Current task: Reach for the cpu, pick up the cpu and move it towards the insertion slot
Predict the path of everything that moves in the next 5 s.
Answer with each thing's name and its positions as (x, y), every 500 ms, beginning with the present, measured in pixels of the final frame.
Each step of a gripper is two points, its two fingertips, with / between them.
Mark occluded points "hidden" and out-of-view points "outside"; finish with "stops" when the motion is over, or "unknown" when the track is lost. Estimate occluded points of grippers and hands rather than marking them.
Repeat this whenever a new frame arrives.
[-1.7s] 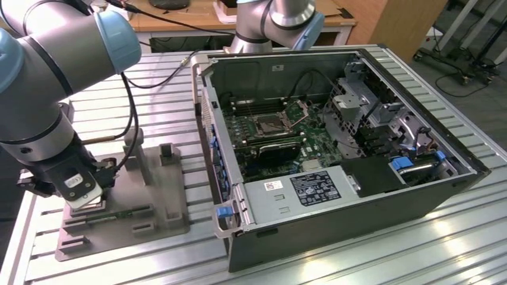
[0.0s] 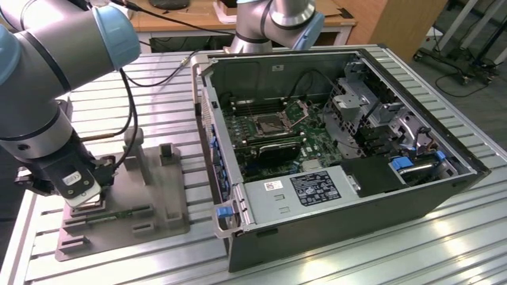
silver square CPU: (87, 199) (86, 198) (86, 197) (85, 196) (85, 195) (84, 194) (83, 192) (82, 191) stops

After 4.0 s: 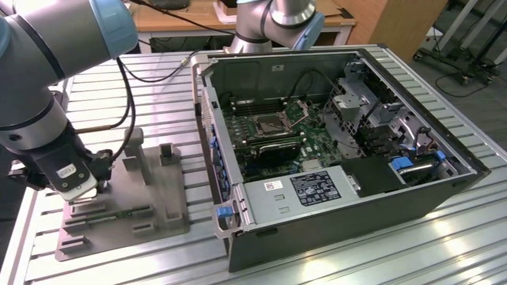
silver square CPU: (82, 190) (81, 189) (81, 188) (80, 187) (80, 186) (79, 185) (78, 184) (77, 182) stops
gripper: (98, 187)/(71, 191) (98, 186)/(70, 190) (97, 185)/(70, 190) (97, 185)/(69, 189) (97, 184)/(68, 188) (96, 183)/(68, 187) (95, 182)/(67, 186) (95, 181)/(66, 185) stops

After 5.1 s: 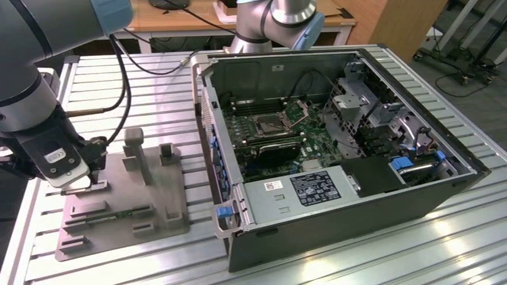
silver square CPU: (75, 179) (75, 179) (75, 178) (75, 178) (74, 178) (74, 177) (73, 176) (71, 175) (69, 173) (68, 171) (67, 169)
gripper: (93, 178)/(64, 182) (92, 177)/(63, 181) (92, 176)/(63, 181) (92, 176)/(63, 181) (92, 177)/(63, 181) (91, 175)/(62, 179) (91, 174)/(61, 178) (90, 172)/(60, 176) (89, 170)/(58, 174) (87, 168)/(57, 172) (86, 166)/(55, 170)

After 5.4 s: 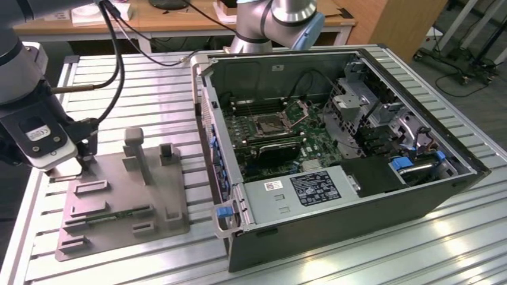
silver square CPU: (66, 168) (64, 166) (62, 163) (61, 161) (59, 159) (58, 156) (57, 154) (56, 152) (54, 151) (53, 149) (51, 147)
gripper: (85, 165)/(54, 169) (84, 162)/(52, 166) (83, 160)/(51, 164) (81, 158)/(49, 162) (80, 156)/(47, 160) (79, 154)/(46, 158) (78, 152)/(45, 156) (77, 150)/(43, 154) (76, 149)/(42, 153) (75, 147)/(41, 151) (74, 145)/(39, 149)

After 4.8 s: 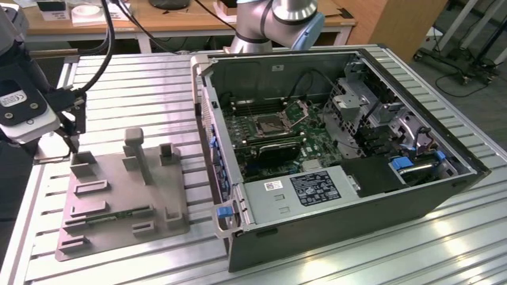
silver square CPU: (52, 147) (50, 146) (48, 143) (46, 140) (43, 137) (40, 133) (37, 129) (35, 126) stops
gripper: (74, 146)/(40, 150) (73, 144)/(38, 147) (71, 141)/(36, 144) (70, 137)/(34, 141) (68, 134)/(31, 138) (66, 131)/(29, 134) (64, 127)/(26, 131) (62, 123)/(23, 127) stops

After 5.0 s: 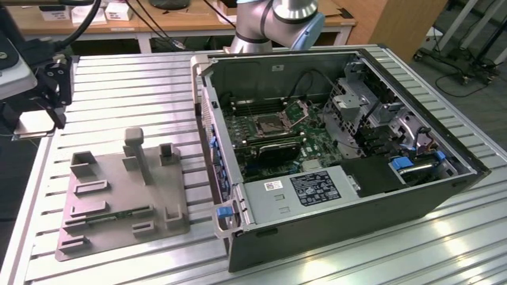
silver square CPU: (35, 123) (37, 123) (40, 123) (42, 123) (45, 122) (47, 122) (50, 122) (53, 121) (56, 121) (59, 121) (62, 121)
gripper: (62, 121)/(23, 125) (64, 121)/(25, 124) (66, 121)/(27, 124) (68, 121)/(29, 124) (71, 120)/(32, 124) (73, 120)/(35, 124) (76, 120)/(38, 123) (79, 120)/(41, 123) (82, 119)/(44, 123) (84, 119)/(47, 122) (87, 119)/(50, 122)

